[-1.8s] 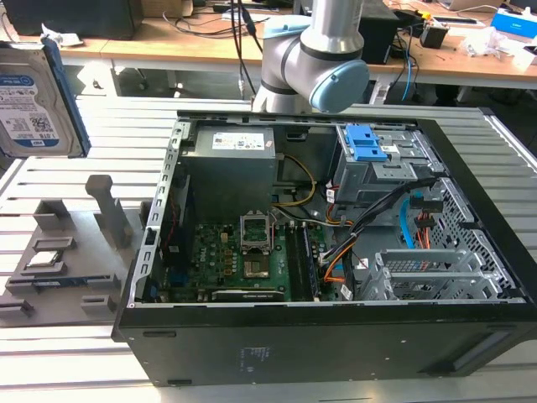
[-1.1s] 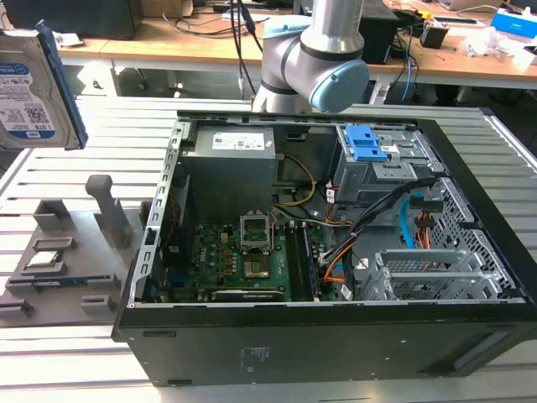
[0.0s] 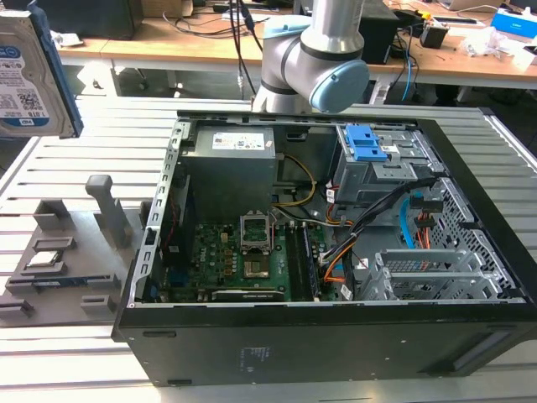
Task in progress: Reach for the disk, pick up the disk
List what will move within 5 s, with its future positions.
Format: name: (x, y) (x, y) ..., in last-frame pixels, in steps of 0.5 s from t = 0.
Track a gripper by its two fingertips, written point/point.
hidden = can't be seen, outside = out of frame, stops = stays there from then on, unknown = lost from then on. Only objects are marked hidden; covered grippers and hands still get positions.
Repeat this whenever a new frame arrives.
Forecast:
hard disk in blue caddy: (14, 76) (11, 69) (7, 62) (3, 55) (7, 55) (15, 56) (30, 56) (46, 56) (60, 57) (75, 57) (91, 58)
black robot gripper: outside outside outside outside outside outside outside (3, 33)/(14, 23) (16, 33)/(27, 24) (33, 34)/(43, 25) (50, 34)/(60, 25)

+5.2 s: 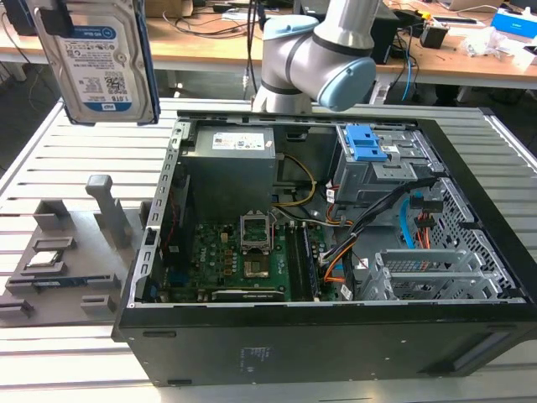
hard disk in blue caddy: (100, 58) (112, 59) (123, 59) (133, 59) (145, 59) (157, 60) (169, 60) (183, 61) (198, 61) (211, 62) (222, 62)
black robot gripper: (60, 35)/(70, 26) (74, 35)/(82, 26) (86, 36)/(94, 26) (97, 36)/(105, 27) (111, 37)/(118, 27) (124, 37)/(131, 28) (138, 38)/(143, 28) (154, 39)/(159, 29) (170, 39)/(175, 30) (185, 40)/(189, 31) (198, 40)/(201, 31)

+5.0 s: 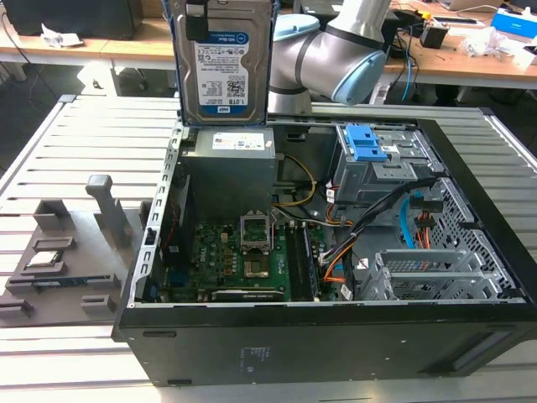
hard disk in blue caddy: (222, 62) (233, 63) (243, 63) (253, 63) (264, 64) (275, 64) (287, 65) (297, 65) (308, 65) (320, 66) (332, 66)
black robot gripper: (198, 40)/(201, 31) (209, 41)/(212, 32) (221, 41)/(223, 32) (232, 42)/(233, 33) (244, 42)/(245, 33) (256, 43)/(257, 34) (269, 44)/(269, 34) (280, 44)/(280, 34) (292, 44)/(291, 35) (306, 45)/(304, 36) (319, 46)/(316, 37)

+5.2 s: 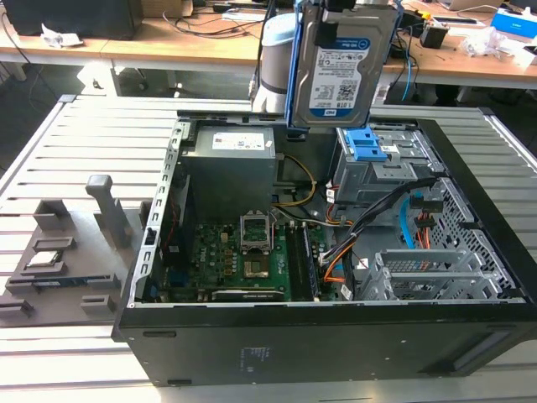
hard disk in blue caddy: (336, 66) (352, 67) (368, 68) (383, 68) (390, 69) (393, 70) (394, 72) (396, 74) (398, 77) (400, 79) (401, 82)
black robot gripper: (324, 46)/(321, 37) (342, 47)/(338, 38) (359, 48)/(356, 39) (375, 49)/(371, 40) (383, 49)/(379, 40) (386, 51)/(381, 42) (387, 53)/(382, 43) (389, 55)/(384, 45) (391, 58)/(386, 48) (393, 60)/(388, 50) (395, 63)/(389, 53)

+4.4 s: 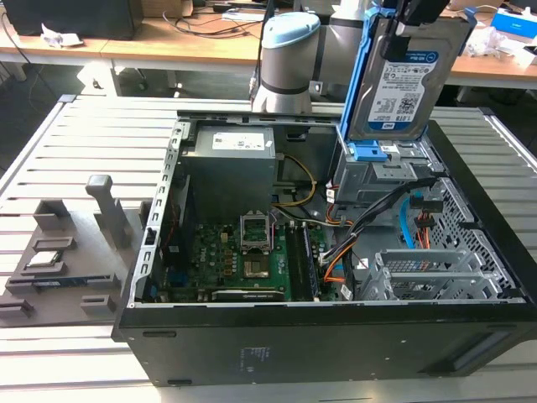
hard disk in blue caddy: (399, 79) (401, 81) (403, 84) (404, 87) (406, 90) (408, 93) (411, 97) (413, 100) (415, 102) (418, 106) (420, 111)
black robot gripper: (393, 60)/(388, 50) (394, 62)/(389, 52) (396, 65)/(390, 55) (398, 67)/(392, 57) (400, 70)/(394, 60) (402, 74)/(396, 64) (405, 77)/(399, 67) (407, 80)/(401, 70) (409, 83)/(403, 72) (412, 87)/(405, 76) (415, 91)/(408, 80)

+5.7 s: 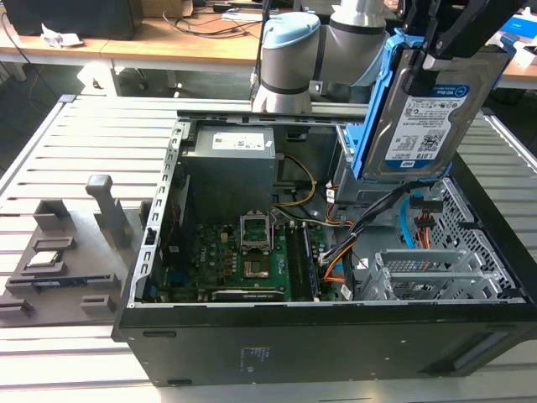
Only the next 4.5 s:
hard disk in blue caddy: (423, 115) (426, 119) (429, 123) (432, 128) (434, 132) (437, 137) (440, 141) (443, 146) (447, 152) (449, 154)
black robot gripper: (417, 95)/(410, 84) (421, 100)/(414, 89) (424, 104)/(416, 93) (426, 108)/(419, 97) (429, 112)/(422, 101) (432, 117)/(424, 105) (436, 122)/(427, 110) (439, 127)/(430, 114) (443, 132)/(434, 120) (445, 135)/(436, 123)

